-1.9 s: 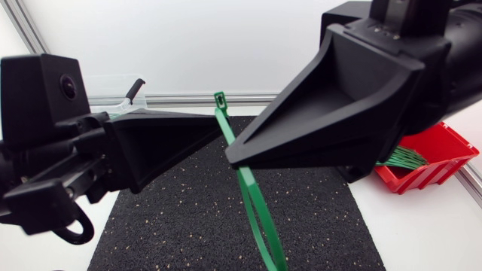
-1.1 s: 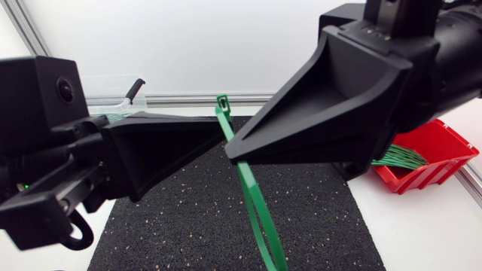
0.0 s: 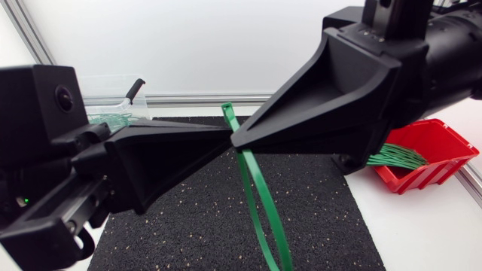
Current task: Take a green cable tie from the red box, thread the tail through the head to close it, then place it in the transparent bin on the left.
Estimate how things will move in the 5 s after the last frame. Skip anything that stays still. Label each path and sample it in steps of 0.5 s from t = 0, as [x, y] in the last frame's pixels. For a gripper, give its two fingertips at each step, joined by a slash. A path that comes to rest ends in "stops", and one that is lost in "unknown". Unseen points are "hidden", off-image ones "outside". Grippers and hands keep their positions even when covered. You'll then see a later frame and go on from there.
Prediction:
green cable tie: [260, 193] [258, 187] [259, 188] [260, 194] [250, 192] [236, 195] [233, 218] [229, 222] [220, 218] [212, 214] [206, 209]
robot's left gripper: [239, 140]/[239, 140] [235, 132]/[236, 132] [238, 143]/[238, 143] [245, 159]/[245, 159] [240, 155]/[240, 155] [228, 168]/[228, 168] [226, 190]/[226, 190] [229, 196]/[229, 196] [229, 180]/[229, 180] [226, 175]/[227, 175] [189, 112]/[189, 112]
robot's right gripper: [227, 144]/[227, 144] [230, 136]/[230, 136] [227, 139]/[227, 139] [224, 141]/[224, 141] [231, 130]/[236, 143] [242, 108]/[250, 135] [229, 113]/[236, 132] [212, 146]/[217, 154] [213, 148]/[217, 154] [215, 154]/[220, 160] [243, 130]/[247, 135]

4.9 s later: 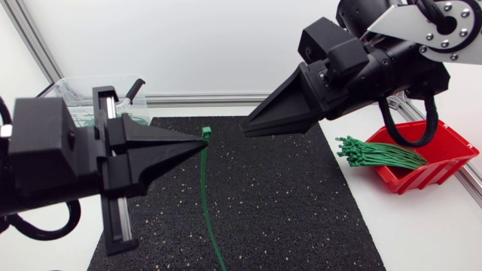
green cable tie: [206, 211] [207, 204] [207, 198] [208, 193] [212, 193] [209, 192] [210, 191] [212, 191] [210, 189] [208, 187] [208, 185]
robot's left gripper: [208, 146]/[208, 146] [176, 95]/[176, 95] [196, 105]/[196, 105] [209, 103]/[209, 103] [218, 105]/[218, 105] [220, 101]/[220, 101] [222, 107]/[222, 107] [231, 114]/[231, 114] [224, 107]/[224, 107] [221, 105]/[221, 105] [220, 104]/[220, 104]
robot's right gripper: [236, 129]/[239, 136] [251, 147]/[258, 143] [261, 168]/[258, 131] [256, 182]/[243, 133] [233, 172]/[214, 127] [224, 164]/[203, 129] [216, 200]/[195, 177] [211, 237]/[194, 227] [207, 250]/[190, 243] [200, 255]/[191, 252] [197, 254]/[194, 253]

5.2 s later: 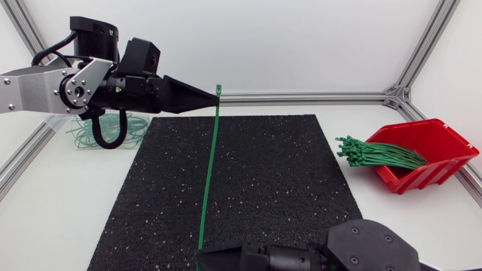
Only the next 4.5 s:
green cable tie: [208, 184] [210, 183] [221, 158] [224, 183] [226, 184] [223, 181] [225, 171] [232, 167] stops
robot's left gripper: [220, 104]/[220, 104] [220, 103]/[220, 103] [221, 104]/[221, 104] [227, 136]/[227, 136] [231, 142]/[231, 142] [222, 133]/[222, 133] [221, 133]/[221, 133] [224, 131]/[224, 131] [227, 131]/[227, 131] [224, 128]/[224, 128]
robot's right gripper: [197, 255]/[193, 254] [189, 246]/[189, 246] [196, 204]/[196, 204] [203, 231]/[203, 231] [211, 183]/[211, 183] [194, 155]/[194, 155] [193, 137]/[193, 137] [208, 136]/[208, 136] [211, 136]/[211, 136] [212, 136]/[212, 136]

